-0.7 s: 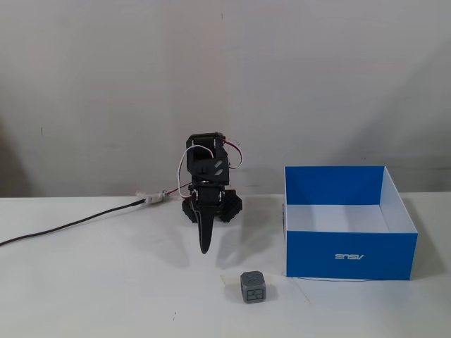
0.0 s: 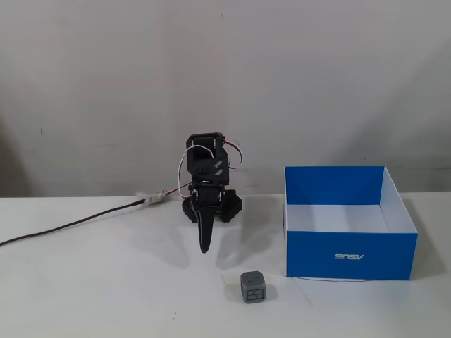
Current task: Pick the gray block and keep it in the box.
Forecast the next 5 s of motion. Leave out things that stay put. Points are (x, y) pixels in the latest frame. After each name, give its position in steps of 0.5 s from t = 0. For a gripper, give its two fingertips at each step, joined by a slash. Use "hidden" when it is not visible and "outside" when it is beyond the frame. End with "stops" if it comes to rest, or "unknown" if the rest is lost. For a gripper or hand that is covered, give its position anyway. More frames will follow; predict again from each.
gray block: (253, 287) (253, 287) (253, 287) (253, 287) (253, 287) (253, 287) (253, 287) (253, 269) (264, 222) (312, 174) hidden
gripper: (212, 255)/(212, 255) (212, 255)/(212, 255) (212, 255)/(212, 255) (213, 244)/(213, 244) (226, 235)/(227, 236) (251, 249)/(256, 265) (254, 284)/(258, 308) (250, 284)/(252, 294) (265, 222)/(269, 227) (313, 179)/(325, 180) (309, 179)/(332, 180)

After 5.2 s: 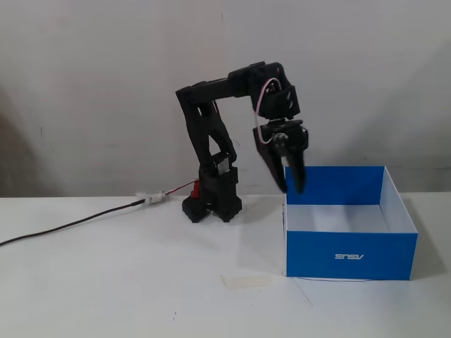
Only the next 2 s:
gripper: (292, 193)/(299, 195) (232, 230)/(232, 230) (208, 248)/(208, 248) (206, 248)/(206, 248) (198, 255)/(198, 255)

